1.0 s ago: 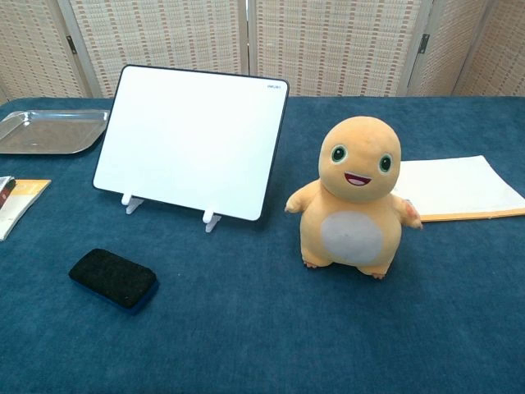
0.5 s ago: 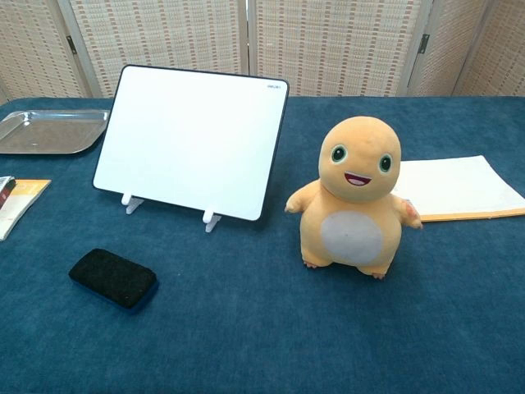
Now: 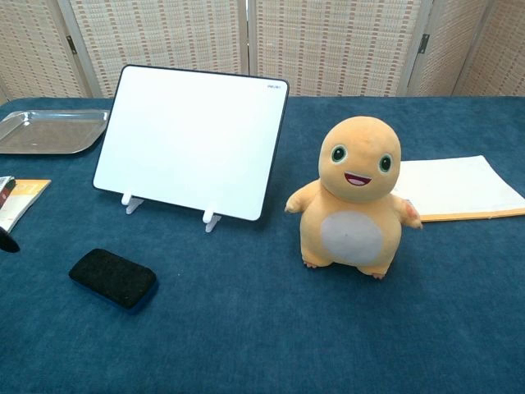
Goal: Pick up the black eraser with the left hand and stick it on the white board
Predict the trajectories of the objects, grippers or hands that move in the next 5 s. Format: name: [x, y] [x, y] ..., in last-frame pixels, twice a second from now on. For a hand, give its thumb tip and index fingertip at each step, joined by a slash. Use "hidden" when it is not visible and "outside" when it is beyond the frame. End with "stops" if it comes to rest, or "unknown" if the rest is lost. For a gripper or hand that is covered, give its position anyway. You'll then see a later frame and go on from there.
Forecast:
black eraser: [113, 281] [113, 281] [113, 281] [113, 281] [112, 278] [75, 194] [97, 135] [146, 109] [175, 104] [191, 107] [198, 109]
left robot hand: [0, 330]/[18, 250] [34, 320]/[95, 251] [83, 314]/[138, 254] [95, 307]/[144, 255] [106, 299]/[135, 260] [74, 217]/[94, 175] [100, 158]/[114, 116] [149, 130]/[161, 90] [178, 124]/[189, 85] [193, 126]/[204, 90] [202, 128]/[221, 74]

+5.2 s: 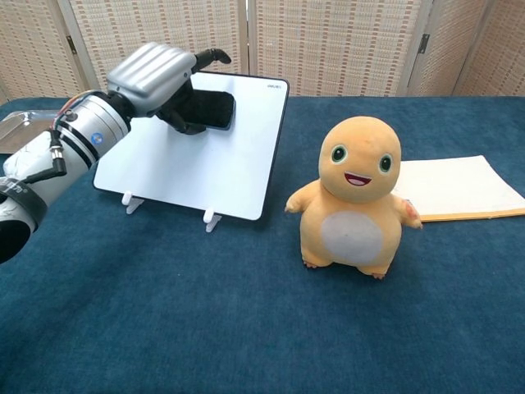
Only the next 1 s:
left robot hand: [205, 128]/[230, 62] [163, 144]/[190, 57] outside

